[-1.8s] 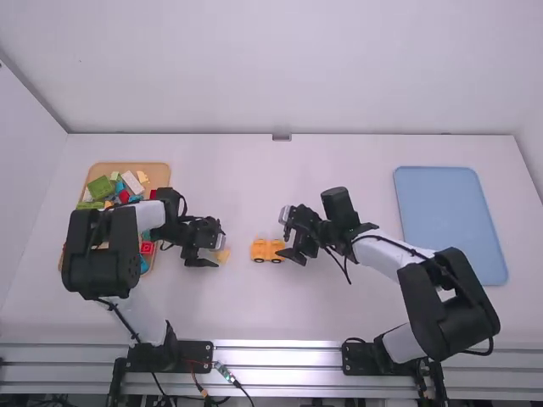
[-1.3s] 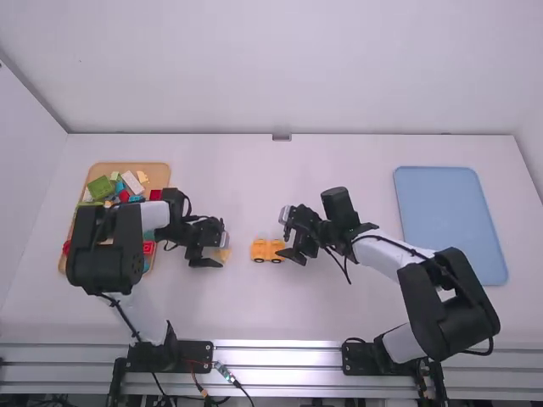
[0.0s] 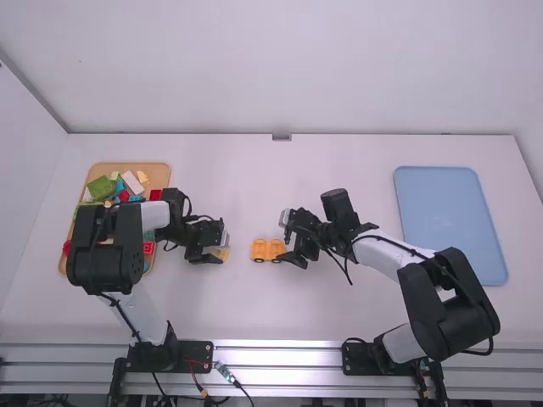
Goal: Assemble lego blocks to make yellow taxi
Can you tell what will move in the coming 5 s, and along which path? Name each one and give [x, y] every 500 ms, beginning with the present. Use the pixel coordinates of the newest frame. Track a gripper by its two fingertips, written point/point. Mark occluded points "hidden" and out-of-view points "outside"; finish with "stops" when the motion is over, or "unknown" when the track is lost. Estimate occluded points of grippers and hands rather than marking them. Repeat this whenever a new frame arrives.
light yellow lego brick: [219, 253] [221, 248] [222, 244] [224, 240] [239, 236] [253, 238] [254, 239] [253, 241] [252, 242] stops
robot's left gripper: [226, 241]/[222, 262] [225, 243]/[222, 259] [223, 246]/[221, 257] [228, 237]/[228, 243] [240, 229]/[240, 236] [256, 236]/[256, 243] [255, 237]/[256, 244] [256, 240]/[257, 248] [253, 238]/[255, 246] [252, 240]/[253, 248] [251, 244]/[252, 252]
robot's right gripper: [278, 256]/[284, 224] [278, 256]/[284, 224] [277, 255]/[284, 222] [279, 254]/[284, 224] [282, 261]/[287, 230] [275, 260]/[278, 233] [272, 268]/[273, 241] [268, 263]/[271, 236] [268, 260]/[271, 235] [268, 262]/[270, 237] [266, 256]/[267, 239]

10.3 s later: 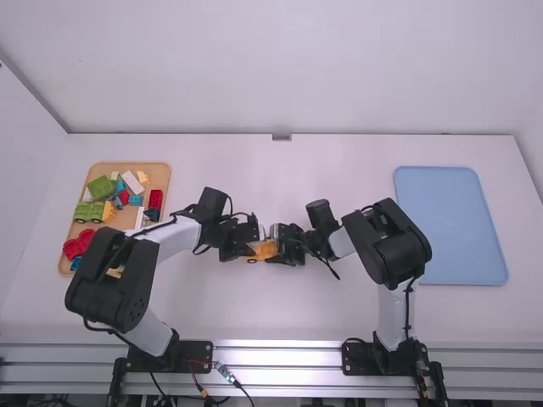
light yellow lego brick: [251, 248] [252, 248] [253, 246] [255, 244] [255, 243] [255, 243] [255, 243] [255, 243] [256, 243] [255, 240] [257, 238]
robot's left gripper: [253, 244]/[254, 252] [253, 243]/[254, 250] [249, 236]/[252, 268] [249, 223]/[252, 254] [258, 238]/[258, 238] [260, 243]/[260, 243] [259, 243]/[259, 243] [257, 243]/[257, 243] [262, 242]/[262, 242] [254, 227]/[254, 227] [199, 199]/[231, 215]
robot's right gripper: [268, 258]/[268, 241] [268, 257]/[268, 240] [268, 257]/[268, 240] [270, 255]/[271, 238] [271, 255]/[271, 238] [271, 255]/[271, 238] [271, 255]/[271, 238] [270, 255]/[271, 237] [272, 253]/[273, 236] [271, 251]/[272, 234] [274, 251]/[276, 228]

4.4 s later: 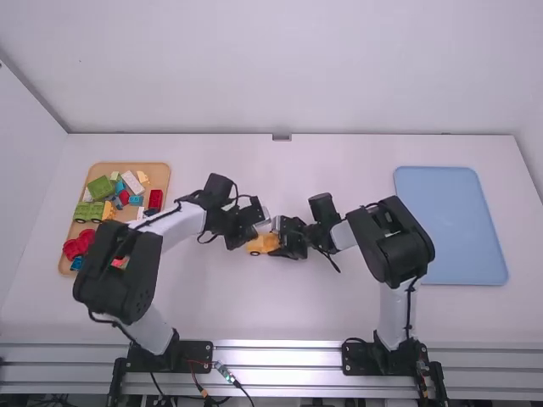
robot's left gripper: [257, 236]/[257, 236] [207, 195]/[237, 214] [182, 196]/[218, 203] [119, 189]/[157, 177] [118, 193]/[152, 177] [117, 176]/[149, 161] [119, 170]/[147, 155] [134, 177]/[157, 164] [135, 180]/[154, 171] [132, 173]/[154, 163] [130, 160]/[154, 150]
robot's right gripper: [271, 251]/[271, 234] [273, 250]/[274, 231] [280, 251]/[285, 222] [284, 230]/[296, 201] [295, 215]/[321, 197] [302, 195]/[335, 184] [318, 191]/[353, 183] [322, 186]/[357, 180] stops

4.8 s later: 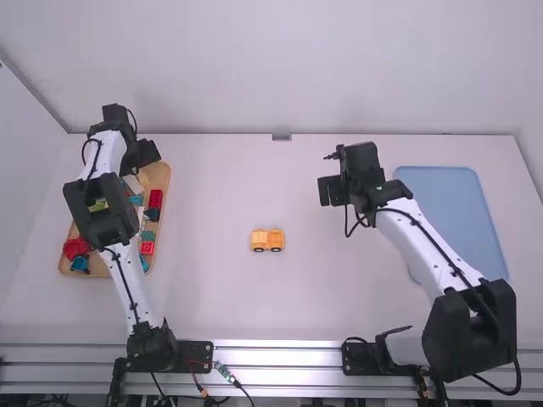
robot's left gripper: [132, 170]/[156, 159] [135, 169]/[159, 160] [141, 179]/[160, 172] [143, 181]/[155, 176] [142, 183]/[153, 179] [137, 177]/[149, 173] [143, 177]/[150, 175] [144, 176]/[149, 174] [142, 180]/[153, 175] [142, 183]/[154, 179] [147, 183]/[155, 180]

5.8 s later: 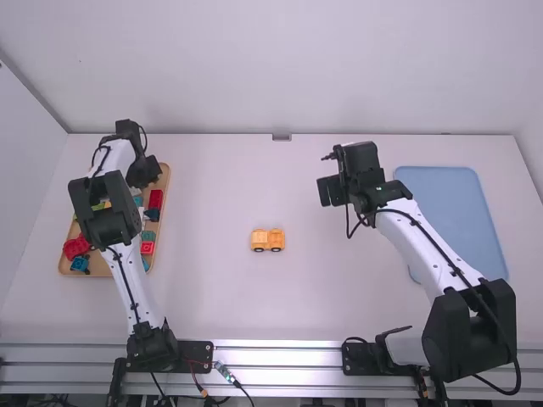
light yellow sloped lego brick: hidden [165, 151] [229, 145] [254, 153] hidden hidden hidden [250, 202] [262, 216] [268, 228] [270, 235]
robot's left gripper: [148, 184]/[153, 182] [164, 155]/[169, 153] [229, 152]/[232, 152] [254, 158]/[258, 160] [259, 162]/[264, 164] [248, 150]/[253, 153] [233, 167]/[238, 169] [245, 201]/[250, 204] [263, 225]/[265, 228] [269, 235]/[270, 237] [269, 242]/[270, 244]
robot's right gripper: [323, 186]/[358, 177] [325, 177]/[360, 167] [305, 190]/[324, 159] [300, 198]/[316, 166] [303, 198]/[320, 167] [308, 196]/[326, 166] [306, 197]/[323, 167] [294, 207]/[306, 173] [296, 231]/[294, 192] [285, 241]/[277, 201] [280, 246]/[271, 207]

